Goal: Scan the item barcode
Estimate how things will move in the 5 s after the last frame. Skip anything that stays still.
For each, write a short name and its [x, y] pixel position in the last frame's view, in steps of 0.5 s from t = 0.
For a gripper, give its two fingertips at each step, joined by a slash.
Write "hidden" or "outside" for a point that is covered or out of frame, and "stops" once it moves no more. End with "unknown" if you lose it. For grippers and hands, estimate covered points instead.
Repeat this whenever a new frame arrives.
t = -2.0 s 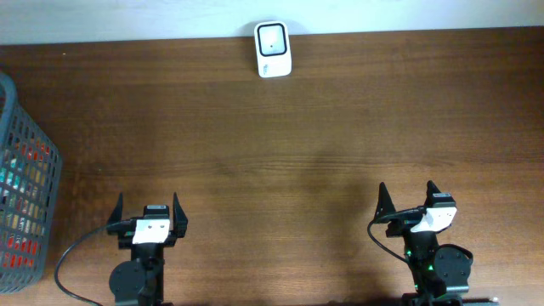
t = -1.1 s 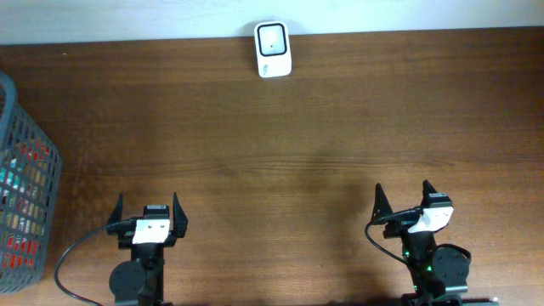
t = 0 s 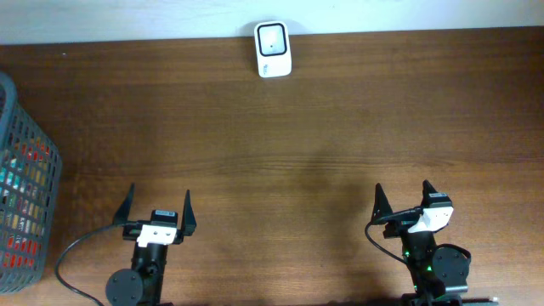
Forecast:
small teal tissue pack: [9, 176] [9, 176] hidden [9, 176] [9, 176] [11, 178] [15, 181] hidden [254, 112] [298, 151] [295, 150]
robot's left gripper: [136, 184]/[186, 191] [132, 113]/[184, 133] [147, 78]/[191, 94] outside outside outside/[16, 156] [9, 166]/[9, 166] outside [256, 93]/[256, 93] [296, 131]/[302, 130] [173, 59]/[220, 56]

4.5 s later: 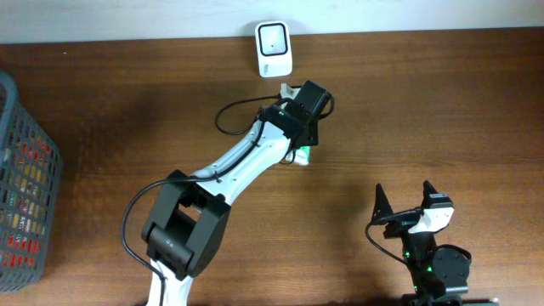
white tube with gold cap: hidden hidden hidden hidden hidden [20, 68] [162, 95] [259, 151] [264, 153] stops
robot's left gripper: [296, 131]/[302, 130] [173, 59]/[220, 56] outside outside/[3, 176] outside outside [204, 120]/[209, 120] [236, 157]/[271, 157] outside/[17, 63] outside [8, 210]/[36, 189]

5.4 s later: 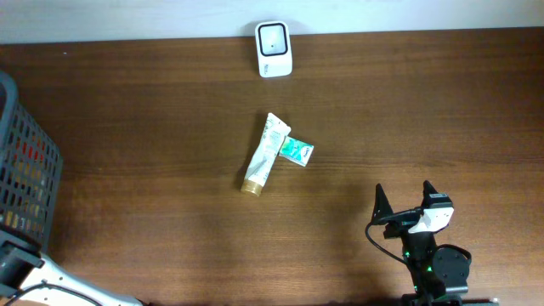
grey plastic basket: [24, 187] [26, 177] [37, 168] [38, 169] [37, 170] [39, 170] [30, 180] [29, 184] stops
orange spaghetti packet: [22, 202] [3, 174] [9, 110] [168, 132] [220, 158] [223, 162] stops
light teal wipes pouch: hidden hidden [27, 223] [26, 227] [26, 228] hidden hidden [19, 242] hidden hidden hidden
cream and blue snack bag: hidden [20, 221] [25, 220] [24, 222] [24, 223] [24, 223] hidden [21, 233] hidden hidden hidden
robot's left gripper: [22, 198]/[30, 192] outside outside [182, 106]/[188, 106] [210, 151]/[245, 145] [82, 160]/[135, 145] [22, 185]/[72, 156] outside outside outside/[7, 164] outside

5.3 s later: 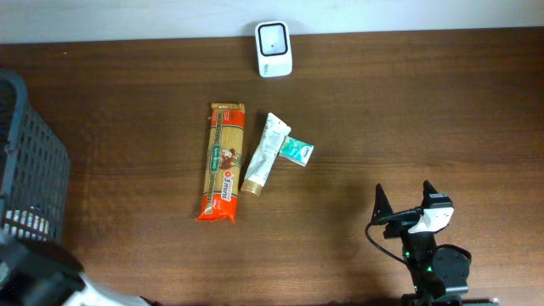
small teal tissue pack: [296, 151] [296, 151] [296, 151] [296, 151] [296, 151] [296, 151] [296, 151] [296, 151] [296, 151] [302, 151] [309, 151]
white tube with gold cap: [265, 154] [265, 154] [265, 154] [265, 154] [265, 154] [265, 154] [265, 154] [265, 154] [265, 154] [275, 154] [284, 154]
orange spaghetti packet: [223, 162] [223, 162] [223, 162] [223, 162] [223, 162] [223, 162] [223, 162] [223, 162] [223, 162] [239, 163] [255, 163]
small teal tissue pack: hidden [85, 112] [189, 159] [193, 169] [193, 169] [193, 169] [193, 169] [193, 169] [193, 169] [211, 170] [229, 171]
light teal wipes pouch: hidden hidden [19, 242] hidden [19, 242] hidden hidden [107, 122] [142, 150] [178, 169] [192, 169]
robot's left gripper: outside [137, 107]/[143, 106] [186, 171]/[205, 168] [100, 87]/[148, 76] outside outside/[9, 237] outside outside [166, 156]/[166, 156] [221, 160]/[221, 160] [180, 151]/[221, 148]

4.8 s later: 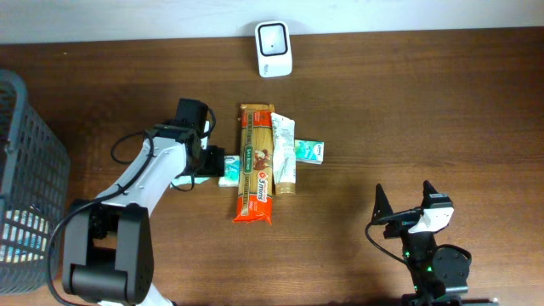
light teal wipes pouch: [192, 169] [192, 169] [192, 169] [192, 169] [192, 169] [192, 169] [193, 169] [198, 171] [216, 179] [217, 186] [213, 193]
cream and blue snack bag: [21, 233] [21, 233] [21, 233] [23, 229] [44, 174] [65, 118] [104, 110] [163, 159] [194, 157] [199, 155] [198, 154]
robot's left gripper: [190, 169]/[218, 168] [17, 78]/[75, 52] outside outside/[16, 224] [1, 243]/[1, 243] outside [140, 125]/[140, 125] [159, 166]/[159, 166] [192, 162]/[200, 164] [122, 96]/[174, 100] [54, 102]/[111, 98]

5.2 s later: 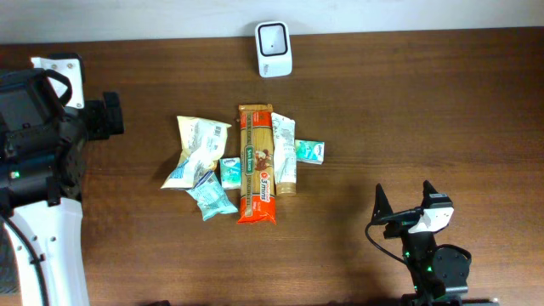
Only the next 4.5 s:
small teal tissue pack: [309, 151] [309, 151] [309, 151] [309, 151] [309, 151] [318, 155] [329, 161] stops
robot's right gripper: [379, 185]/[422, 181] [378, 182]/[421, 177] [374, 163]/[416, 155] [340, 134]/[368, 140] [307, 135]/[320, 148] [296, 148]/[309, 157] [305, 131]/[314, 133] [304, 156]/[315, 159] [325, 168]/[340, 170] [328, 157]/[350, 158]

